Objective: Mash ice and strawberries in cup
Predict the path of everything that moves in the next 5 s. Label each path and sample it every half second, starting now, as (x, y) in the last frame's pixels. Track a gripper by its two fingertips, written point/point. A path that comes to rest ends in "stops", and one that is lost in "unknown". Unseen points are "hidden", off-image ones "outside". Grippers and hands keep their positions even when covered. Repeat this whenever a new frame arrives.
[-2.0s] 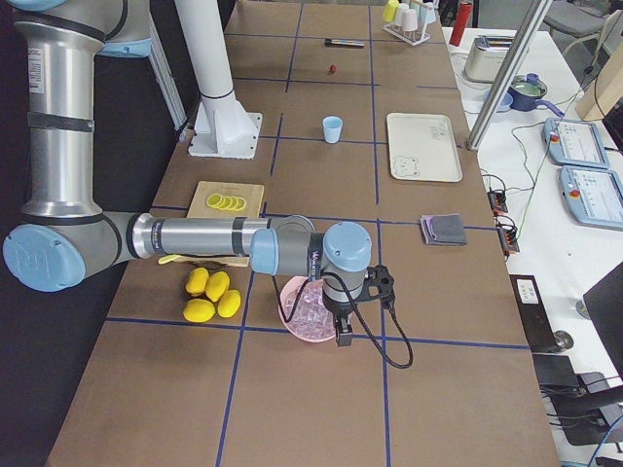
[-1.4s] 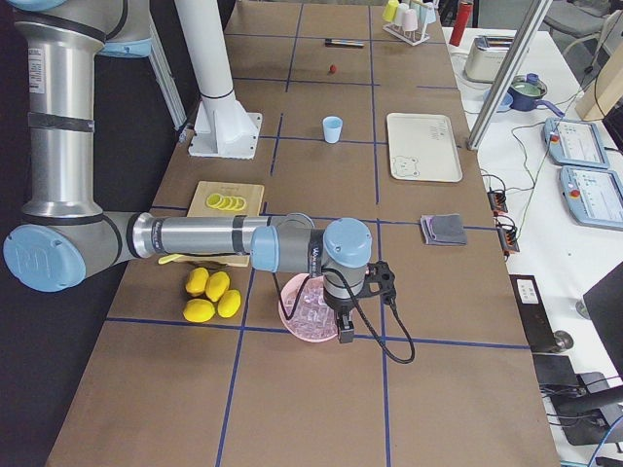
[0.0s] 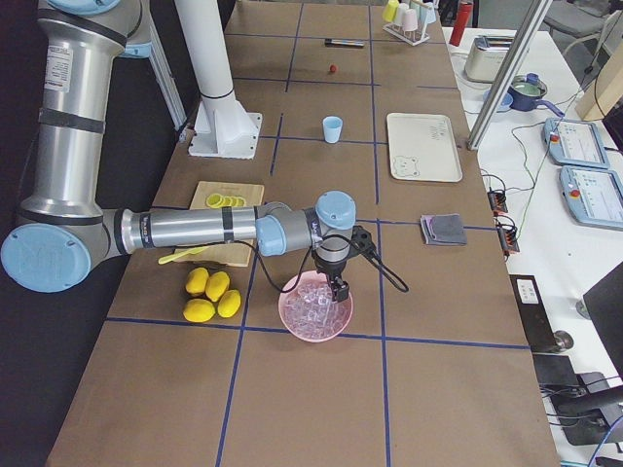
clear ice cube: (337, 306) (337, 306) (337, 306) (337, 305) (336, 304) (336, 303) (348, 275) (356, 221) (356, 159) (349, 132) (343, 115)
robot's right gripper: (322, 272)/(337, 298) (323, 284)/(337, 307) (321, 285)/(335, 307) (319, 290)/(331, 309) (318, 293)/(329, 310) (322, 296)/(327, 305) (334, 276)/(339, 285) (358, 220)/(362, 228) (354, 162)/(358, 168) (345, 123)/(347, 129) (336, 115)/(338, 119)

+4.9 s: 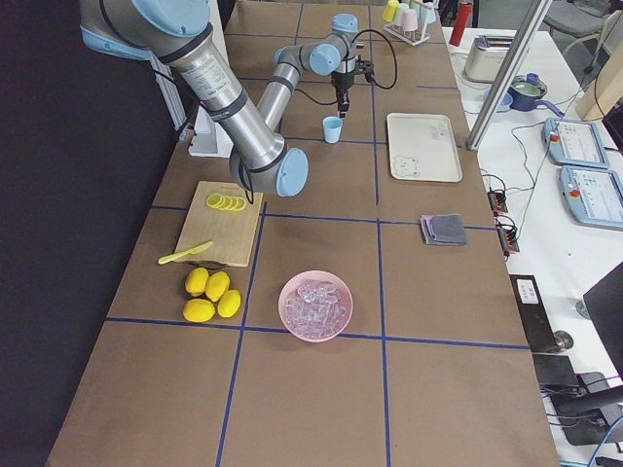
robot's right gripper: (338, 113)/(339, 118) (331, 120)/(332, 125) (331, 115)/(333, 124) (340, 109)/(343, 124) (344, 134)/(351, 151) (337, 186)/(351, 206) (315, 233)/(333, 255) (307, 262)/(325, 285) (306, 274)/(322, 297) (306, 280)/(320, 302) (303, 283)/(316, 303)

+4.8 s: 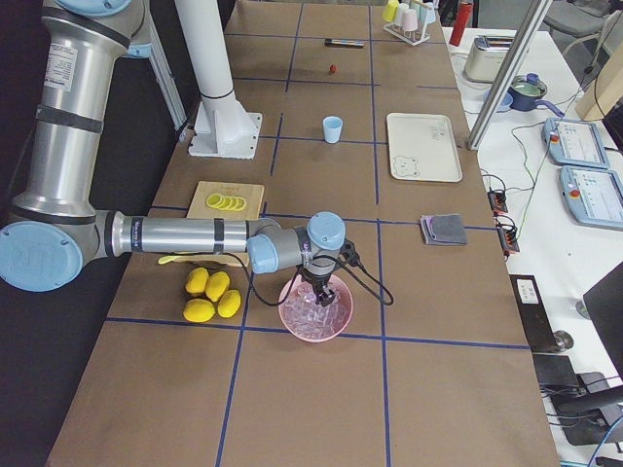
clear ice cube: (317, 309) (317, 309) (317, 309) (319, 303) (323, 290) (332, 250) (346, 184) (352, 132) (341, 116) hidden hidden
robot's right gripper: (305, 281)/(319, 302) (301, 286)/(314, 305) (298, 292)/(310, 310) (304, 297)/(308, 303) (309, 285)/(313, 291) (341, 236)/(343, 242) (358, 173)/(360, 179) (350, 128)/(351, 132) (337, 107)/(337, 111) (333, 112)/(333, 115) (331, 114)/(331, 119)

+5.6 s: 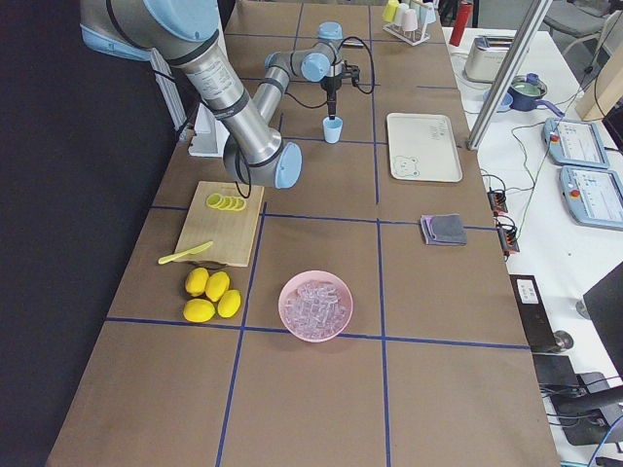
clear ice cube: (323, 329) (323, 329) (323, 329) (323, 329) (323, 329) (323, 329) (323, 329) (323, 329) (323, 329) (324, 326) (327, 313)
robot's right gripper: (337, 106)/(338, 121) (356, 134)/(362, 152) (351, 192)/(364, 214) (324, 249)/(341, 272) (309, 294)/(328, 316) (306, 304)/(323, 326) (305, 309)/(320, 329) (308, 312)/(320, 327) (310, 316)/(317, 326) (312, 316)/(317, 324) (316, 306)/(322, 314)

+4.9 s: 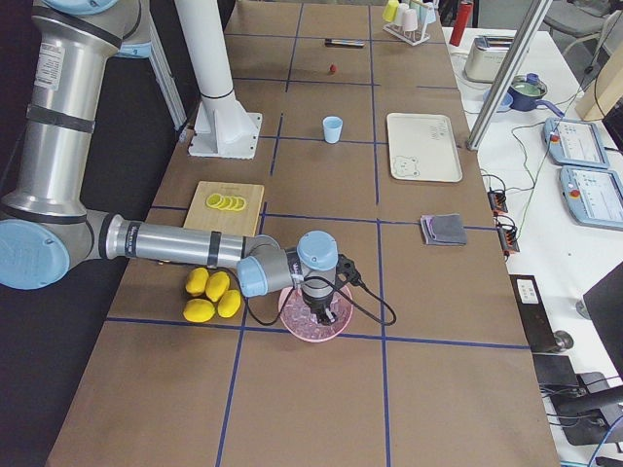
clear ice cube: (324, 324) (338, 269) (353, 213) (356, 158) (346, 119) (338, 110) hidden hidden hidden hidden hidden
robot's right gripper: (315, 312)/(320, 319) (329, 265)/(334, 273) (358, 202)/(361, 209) (357, 149)/(360, 155) (348, 116)/(350, 120) (336, 107)/(336, 111) (332, 109)/(333, 113) (333, 108)/(334, 118) (347, 107)/(350, 120) (376, 143)/(385, 160) (382, 221)/(394, 247)

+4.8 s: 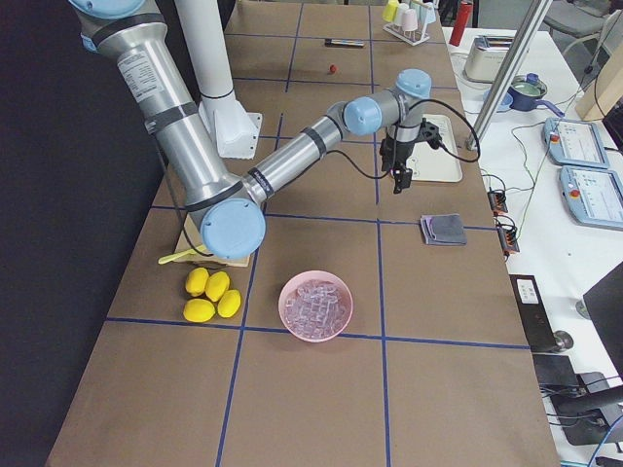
robot's left gripper: (351, 1)/(347, 7) outside/(347, 4) outside/(352, 0) outside/(360, 1) (357, 16)/(351, 25) (347, 37)/(343, 44) (338, 52)/(335, 60) (331, 60)/(329, 69) (331, 63)/(329, 72) stops
robot's right gripper: (385, 180)/(396, 202) (367, 263)/(378, 295) (322, 314)/(327, 350) stops

